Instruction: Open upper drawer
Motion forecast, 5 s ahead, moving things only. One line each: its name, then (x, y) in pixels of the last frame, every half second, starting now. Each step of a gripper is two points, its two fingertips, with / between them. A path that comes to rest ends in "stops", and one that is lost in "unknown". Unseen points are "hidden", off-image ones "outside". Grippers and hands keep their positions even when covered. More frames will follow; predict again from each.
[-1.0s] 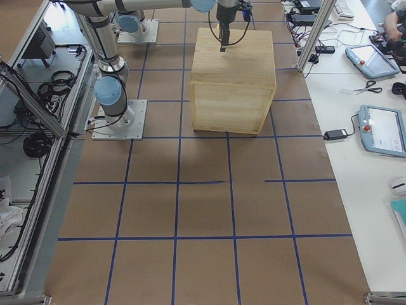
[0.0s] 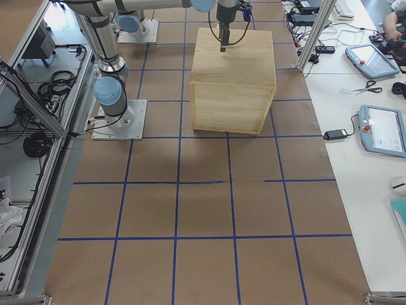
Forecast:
right gripper: (233, 16)/(233, 13) (233, 16)/(233, 13) (233, 18)/(233, 16) (233, 22)/(233, 19) (233, 29)/(233, 26) (233, 36)/(233, 33) (233, 36)/(233, 34) (233, 36)/(233, 34) (233, 34)/(233, 31) (233, 32)/(233, 29) (233, 29)/(233, 26)

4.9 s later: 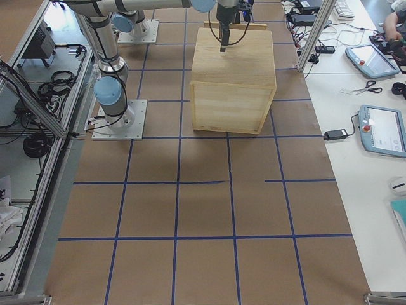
wooden upper drawer: (235, 48) (235, 44) (235, 40) (235, 37) (235, 35) stops
right gripper: (233, 30)/(233, 27) (233, 26)/(233, 23) (233, 23)/(233, 20) (233, 20)/(233, 18) (233, 18)/(233, 15) stops

